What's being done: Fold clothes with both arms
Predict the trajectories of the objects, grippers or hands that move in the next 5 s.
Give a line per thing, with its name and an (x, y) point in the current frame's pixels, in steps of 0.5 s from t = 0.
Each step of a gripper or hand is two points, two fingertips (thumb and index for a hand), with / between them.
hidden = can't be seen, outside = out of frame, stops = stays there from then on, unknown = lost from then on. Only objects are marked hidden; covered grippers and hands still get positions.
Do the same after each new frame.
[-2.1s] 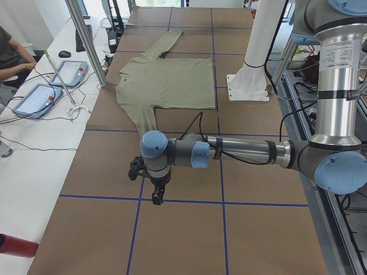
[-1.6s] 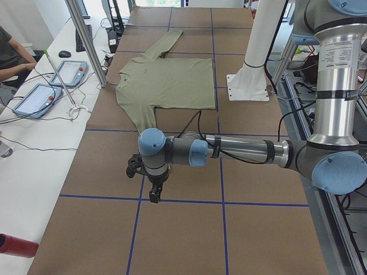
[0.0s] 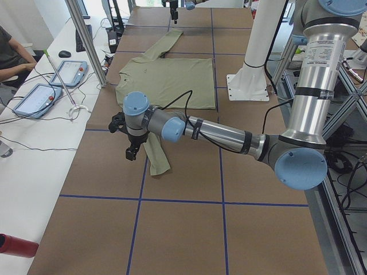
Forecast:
robot's right gripper: (176, 24)/(174, 21) (174, 28)/(171, 24) (173, 31)/(171, 27) (177, 31)/(175, 27) (177, 32)/(175, 28) (177, 33)/(175, 29) (178, 33)/(176, 29) (178, 33)/(176, 30) (177, 33)/(176, 31) stops

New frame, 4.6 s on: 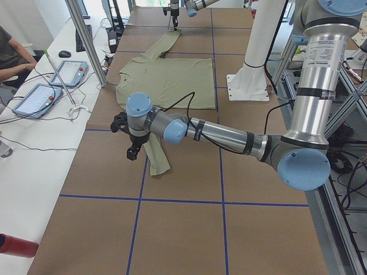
robot's left gripper: (135, 158)/(145, 142) (135, 158)/(145, 142) (135, 158)/(145, 143) (134, 158)/(145, 142) (134, 158)/(144, 143) (134, 159)/(144, 144) (135, 160)/(145, 144) (134, 160)/(144, 144) (134, 162)/(144, 146) (134, 162)/(141, 145) (143, 166)/(146, 149)
robot's right gripper: (176, 32)/(176, 31) (177, 30)/(177, 30) (171, 29)/(171, 29) (158, 34)/(158, 33) (147, 44)/(147, 44) (151, 68)/(151, 68) (151, 81)/(151, 81) (149, 88)/(149, 87) (150, 90)/(149, 84) (153, 82)/(153, 76) (157, 62)/(158, 56)

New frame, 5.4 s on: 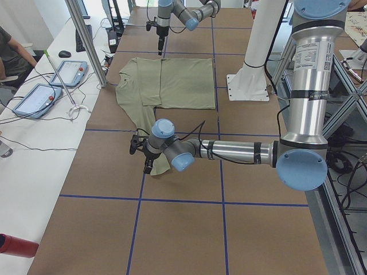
robot's left gripper: (145, 172)/(148, 157) (150, 174)/(152, 159) (151, 175)/(153, 160) (154, 175)/(156, 160) (157, 177)/(158, 162) (157, 177)/(159, 163) (159, 177)/(160, 163) (159, 177)/(161, 165) (159, 177)/(161, 166) (160, 176)/(161, 166) (160, 171)/(160, 169)

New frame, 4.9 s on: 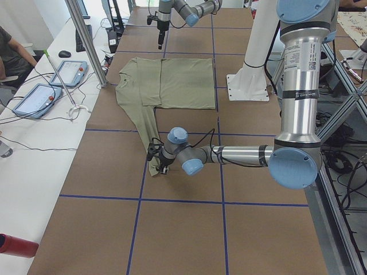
olive green long-sleeved shirt: (162, 92) (162, 90) (162, 89) (162, 87) (163, 86) (164, 85) stops
robot's left gripper: (160, 172)/(160, 170) (162, 157)/(162, 157) (157, 124)/(157, 124) (147, 94)/(147, 93) (140, 65)/(140, 64) (151, 42)/(151, 42) (160, 48)/(160, 48) (169, 53)/(169, 52) (173, 54)/(171, 45) (170, 59)/(169, 49) (176, 67)/(176, 56)
robot's right gripper: (160, 50)/(162, 45) (162, 48)/(163, 43) (168, 41)/(169, 36) (175, 33)/(176, 28) (180, 23)/(180, 18) (182, 18)/(182, 14) (181, 18)/(181, 14) (180, 19)/(180, 14) (179, 19)/(180, 14) (179, 19)/(179, 14) (184, 29)/(184, 25)

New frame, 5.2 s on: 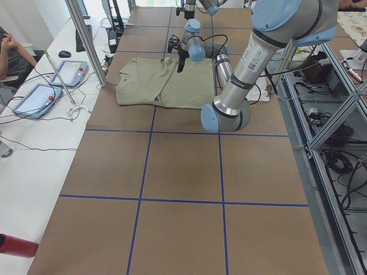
robot's left gripper: (178, 71)/(180, 61) (183, 85)/(185, 74) (184, 87)/(187, 76) (184, 88)/(187, 77) (185, 86)/(187, 75) (185, 86)/(187, 75) (186, 84)/(188, 73) (186, 84)/(189, 73) (186, 85)/(188, 74) (188, 88)/(190, 77) (207, 99)/(205, 89)
robot's right gripper: (187, 36)/(188, 32) (199, 52)/(200, 47) (207, 59)/(207, 53) (207, 62)/(208, 56) (208, 63)/(209, 57) (209, 63)/(209, 58) (209, 63)/(209, 59) (209, 63)/(210, 60) (209, 62)/(209, 62) (209, 61)/(209, 60) (207, 58)/(207, 58)

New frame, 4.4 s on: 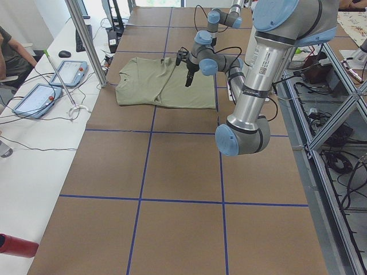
olive green long-sleeved shirt: (165, 82) (165, 82) (166, 82) (166, 82) (166, 82) (166, 82) (167, 80) (174, 80) (182, 79) (190, 78) (193, 78)
human hand on the left: outside outside outside outside outside (12, 40)/(15, 40) (28, 53)/(32, 56) (31, 58)/(35, 62) (32, 62)/(35, 65) stops
robot's left gripper: (186, 86)/(189, 75) (203, 96)/(202, 85) (211, 109)/(209, 99) (213, 112)/(212, 103) (214, 111)/(213, 105) (214, 108)/(213, 107) (215, 102)/(214, 101) (221, 91)/(221, 91) (234, 83)/(234, 82) (240, 81)/(240, 80) (243, 80)/(243, 79)
robot's right gripper: (209, 61)/(209, 61) (208, 58)/(208, 58) (206, 57)/(206, 57) (205, 57)/(205, 56) (205, 56)/(205, 56) (204, 56)/(204, 55) (203, 53)/(203, 53) (210, 46)/(210, 46) (221, 41)/(221, 41) (223, 37)/(223, 37) (223, 37)/(223, 37)

